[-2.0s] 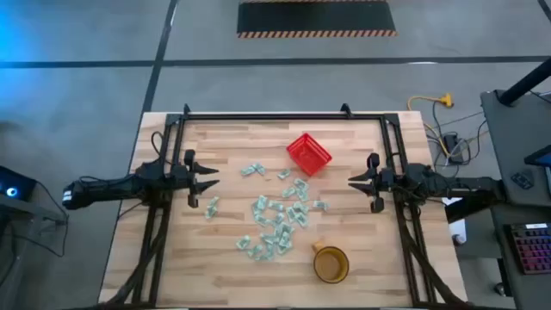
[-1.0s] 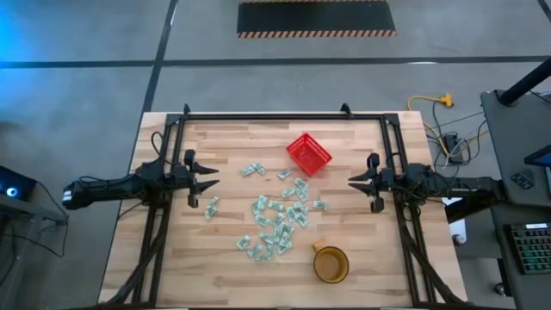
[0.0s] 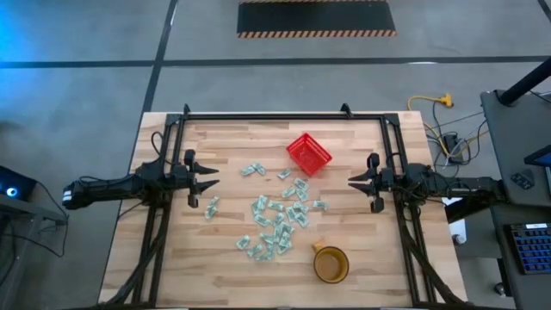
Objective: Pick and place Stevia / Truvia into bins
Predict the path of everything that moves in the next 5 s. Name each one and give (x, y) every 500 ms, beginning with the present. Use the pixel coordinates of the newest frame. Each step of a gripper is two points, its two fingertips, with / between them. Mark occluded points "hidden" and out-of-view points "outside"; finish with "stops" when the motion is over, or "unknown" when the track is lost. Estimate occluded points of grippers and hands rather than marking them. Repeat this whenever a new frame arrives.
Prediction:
robot's left gripper: (220, 174)/(221, 182) (220, 174)/(221, 182) (220, 173)/(221, 181) (217, 167)/(217, 175) (213, 157)/(215, 165) (222, 152)/(225, 160) (238, 154)/(241, 162) (243, 154)/(245, 160) (247, 162)/(248, 169) (245, 168)/(246, 174) (242, 168)/(244, 174)
robot's right gripper: (348, 184)/(348, 181) (348, 184)/(348, 181) (350, 181)/(349, 178) (356, 175)/(356, 172) (369, 166)/(369, 162) (353, 170)/(353, 166) (329, 175)/(329, 169) (325, 178)/(325, 173) (325, 189)/(325, 185) stops

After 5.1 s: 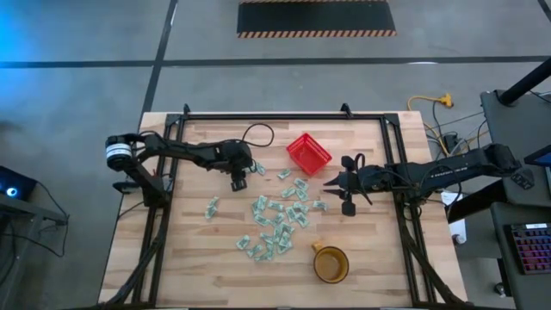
green sweetener packet: (249, 170) (253, 165) (275, 151) (301, 148) (306, 155) stops
robot's left gripper: (242, 169)/(244, 175) (244, 168)/(245, 169) (276, 152)/(277, 153) (301, 150)/(301, 151) (301, 145)/(302, 152) (274, 159)/(274, 169) (257, 164)/(257, 174) (249, 167)/(250, 177) (250, 169)/(251, 178) (255, 171)/(256, 181) (263, 165)/(262, 174)
robot's right gripper: (324, 190)/(324, 186) (324, 191)/(325, 187) (325, 191)/(325, 188) (325, 191)/(325, 188) (327, 193)/(327, 189) (323, 202)/(323, 198) (318, 207)/(317, 202) (312, 201)/(312, 201) (311, 165)/(311, 165) (311, 152)/(313, 149) (303, 174)/(304, 168)

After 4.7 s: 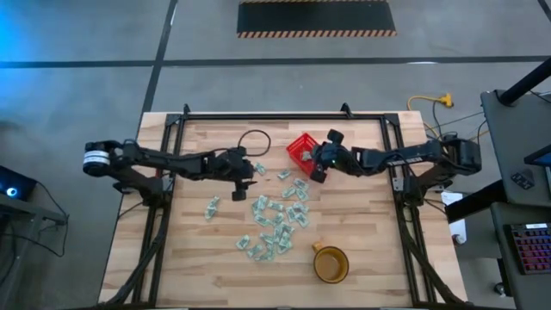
green sweetener packet: (259, 169) (259, 169) (259, 169) (259, 169) (278, 158) (300, 152) (302, 155) stops
robot's left gripper: (256, 171)/(257, 181) (262, 162)/(261, 171) (259, 163)/(257, 171) (257, 167)/(257, 168) (276, 161)/(276, 161) (297, 148)/(297, 149) (300, 148)/(301, 152) (288, 155)/(288, 160) (259, 174)/(259, 179) (252, 174)/(253, 179) (252, 174)/(252, 179)
robot's right gripper: (310, 154)/(313, 149) (305, 188)/(304, 182) (311, 208)/(310, 204) (314, 212)/(313, 209) (315, 207)/(314, 203) (315, 206)/(314, 202) (315, 206)/(314, 202) (308, 207)/(308, 203) (303, 211)/(303, 208) stops

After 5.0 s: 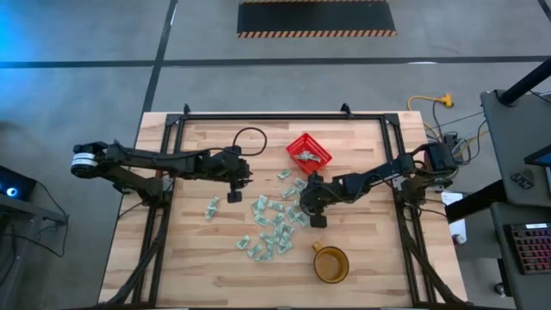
green sweetener packet: (300, 206) (299, 189) (302, 164) (310, 152) (310, 160) (311, 165) stops
green sweetener packet: (284, 174) (284, 174) (284, 174) (284, 174) (284, 174) (284, 174) (284, 174) (284, 174) (285, 171) (296, 154) (301, 149)
robot's left gripper: (252, 174)/(252, 179) (252, 174)/(252, 179) (252, 174)/(252, 179) (254, 175)/(254, 180) (268, 173)/(269, 177) (284, 175)/(285, 179) (283, 173)/(283, 177) (282, 176)/(282, 179) (283, 174)/(283, 174) (300, 153)/(301, 154) (302, 147)/(302, 149)
robot's right gripper: (303, 207)/(303, 205) (298, 206)/(298, 206) (306, 167)/(306, 167) (313, 155)/(313, 155) (309, 159)/(311, 153) (309, 174)/(310, 169) (313, 193)/(313, 189) (315, 197)/(315, 194) (318, 198)/(319, 194) stops

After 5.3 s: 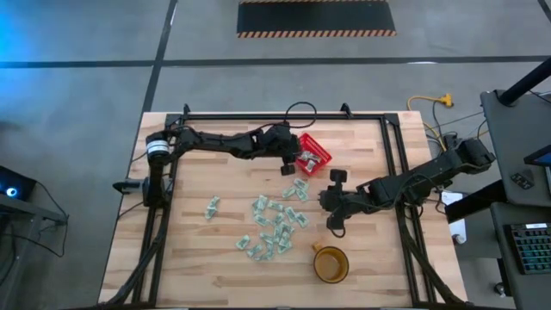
green sweetener packet: (302, 195) (302, 195) (302, 195) (302, 195) (302, 194) (303, 188) (303, 178) (304, 168) (305, 162) (308, 159) (311, 160)
robot's left gripper: (299, 146)/(300, 153) (274, 167)/(274, 175) (258, 182)/(258, 190) (257, 180)/(257, 189) (257, 180)/(257, 189) (257, 180)/(257, 189) (257, 180)/(257, 189) (257, 180)/(257, 189) (257, 180)/(257, 189) (258, 180)/(257, 189) (280, 187)/(280, 195)
robot's right gripper: (319, 198)/(319, 195) (310, 199)/(311, 196) (304, 203)/(304, 198) (302, 203)/(303, 197) (302, 203)/(304, 196) (307, 201)/(307, 199) (304, 202)/(304, 202) (301, 175)/(301, 175) (309, 159)/(309, 159) (307, 164)/(309, 159) (303, 199)/(303, 193)

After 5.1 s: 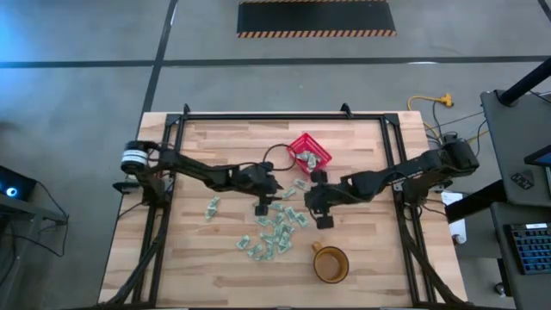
green sweetener packet: (288, 192) (288, 192) (288, 192) (290, 186) (297, 162) (302, 144) (303, 146) (304, 154) stops
robot's left gripper: (283, 189)/(282, 198) (287, 188)/(287, 196) (286, 188)/(286, 196) (285, 192)/(285, 192) (293, 167)/(293, 167) (299, 143)/(299, 144) (300, 145)/(300, 146) (301, 140)/(302, 143) (269, 168)/(270, 171) (248, 194)/(248, 197) (243, 198)/(243, 201)
robot's right gripper: (306, 205)/(305, 200) (309, 214)/(308, 211) (308, 214)/(308, 211) (309, 214)/(309, 211) (313, 209)/(313, 206) (314, 209)/(313, 206) (312, 209)/(312, 206) (311, 209)/(311, 206) (310, 209)/(310, 207) (304, 209)/(304, 207) (301, 195)/(303, 189)

